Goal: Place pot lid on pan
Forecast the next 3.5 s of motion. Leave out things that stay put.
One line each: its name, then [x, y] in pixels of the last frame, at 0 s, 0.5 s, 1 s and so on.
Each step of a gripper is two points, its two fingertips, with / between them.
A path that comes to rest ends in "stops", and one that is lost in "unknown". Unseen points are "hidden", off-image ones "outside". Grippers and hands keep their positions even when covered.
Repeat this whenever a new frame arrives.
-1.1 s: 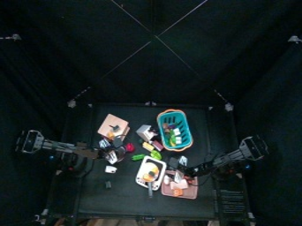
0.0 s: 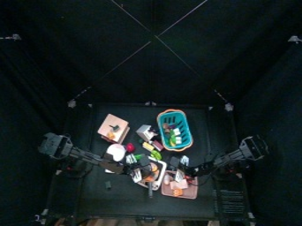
left gripper: [141, 159]/[147, 175] [146, 161]/[150, 177] [147, 164]/[151, 180] [148, 166]/[151, 181] [148, 167]/[152, 181] [149, 167]/[152, 181] [149, 168]/[152, 180] [150, 169]/[152, 178]

